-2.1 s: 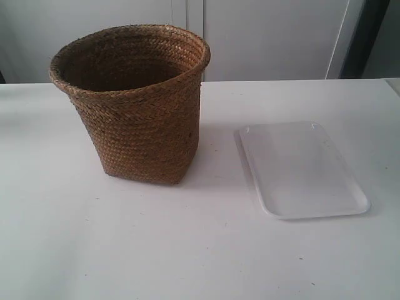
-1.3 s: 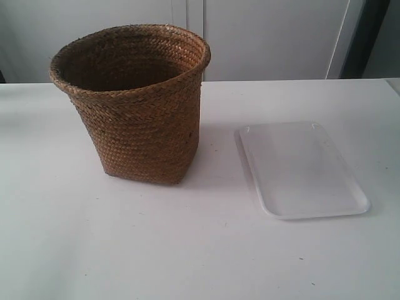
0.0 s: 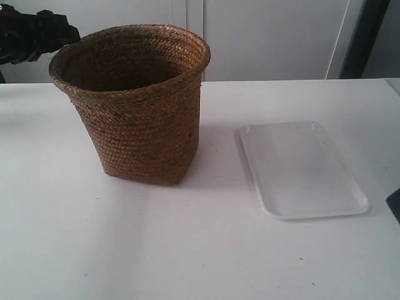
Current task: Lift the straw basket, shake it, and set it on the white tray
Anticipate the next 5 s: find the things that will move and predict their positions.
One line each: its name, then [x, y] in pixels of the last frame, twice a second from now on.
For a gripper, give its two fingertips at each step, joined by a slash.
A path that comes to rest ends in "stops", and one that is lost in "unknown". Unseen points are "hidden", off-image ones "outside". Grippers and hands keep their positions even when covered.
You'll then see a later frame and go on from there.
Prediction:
woven straw basket: [134, 100] [130, 100] [132, 100] [137, 103] [140, 106] [139, 106] [142, 107] [147, 108] [151, 108] [154, 123] [151, 147]
red cylinders: hidden hidden hidden hidden hidden hidden hidden hidden hidden [181, 159] [174, 170]
left gripper: [79, 36]/[70, 51] [79, 44]/[66, 59] [72, 42]/[62, 49] [88, 63]/[69, 80] [92, 65]/[71, 81] [92, 65]/[72, 81] [95, 65]/[75, 81] [103, 65]/[83, 81] [101, 82]/[81, 98] [92, 119]/[72, 137] [80, 148]/[57, 168]
right gripper: [387, 200]/[396, 193] [382, 204]/[392, 194] [379, 206]/[390, 195] [368, 199]/[381, 187] [335, 148]/[344, 134] [266, 107]/[272, 94] [233, 70]/[243, 62] [194, 52]/[210, 54] [208, 76]/[229, 75] [231, 109]/[256, 106] [241, 134]/[267, 137]

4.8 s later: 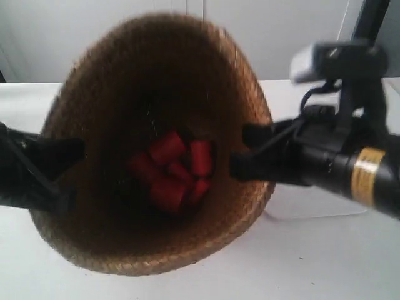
woven straw basket: [154, 146] [147, 148] [145, 116] [161, 118] [182, 160] [184, 143] [170, 140] [195, 122] [185, 187] [202, 112] [229, 85]
red cylinders: [172, 172] [178, 167] [177, 144] [184, 147] [186, 185] [184, 164] [162, 173] [184, 145] [182, 198] [193, 142] [219, 130]
left gripper: [84, 149]/[62, 169] [73, 146]/[50, 166] [64, 98]/[37, 119] [74, 103]/[45, 123] [94, 145]/[67, 159] [91, 129]/[58, 142] [91, 116]/[53, 125] [88, 88]/[41, 97] [94, 166]/[66, 181] [89, 85]/[46, 90] [117, 65]/[72, 65]
right gripper: [244, 135]/[269, 137] [238, 133]/[264, 136] [239, 81]/[276, 86] [259, 93]/[297, 98] [277, 153]/[308, 154] [282, 136]/[319, 139] [267, 113]/[309, 114] [308, 89]/[366, 91] [274, 179]/[311, 182] [325, 104]/[372, 108] [353, 78]/[398, 82]

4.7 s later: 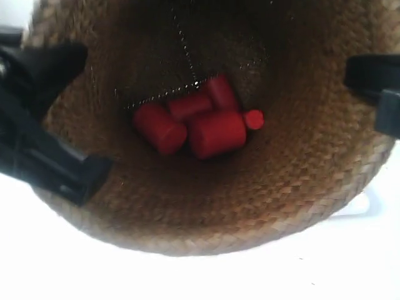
woven straw basket: [209, 81] [242, 88] [275, 95] [302, 99] [309, 98] [313, 103] [313, 104] [311, 102] stops
red cylinders: [198, 120] [233, 137] [268, 153] [298, 163] [307, 150] [316, 148] hidden [312, 149] hidden hidden hidden
left gripper: [86, 53]/[38, 53] [138, 73]/[95, 73] [189, 92]/[153, 93] [235, 99]/[204, 105] [253, 73]/[225, 91] [260, 77]/[233, 93] [257, 78]/[234, 93] [247, 65]/[227, 78] [233, 41]/[214, 47] [208, 23]/[186, 21] [137, 33]/[101, 14]
right gripper: [346, 74]/[397, 78] [358, 80]/[398, 85] [370, 87]/[399, 92] [380, 87]/[399, 92] [377, 66]/[399, 76] [372, 63]/[399, 74] [370, 65]/[397, 76] [374, 62]/[398, 75] outside outside outside

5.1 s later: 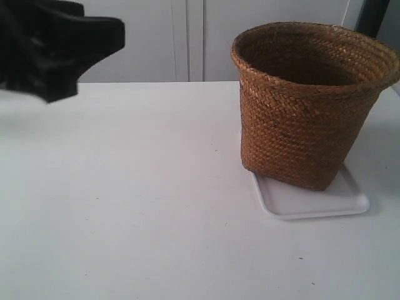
left gripper: [123, 34]/[84, 13] [60, 111]/[61, 124] [15, 187]/[47, 228] [26, 232]/[53, 267] [27, 257]/[54, 286] outside outside outside outside outside outside

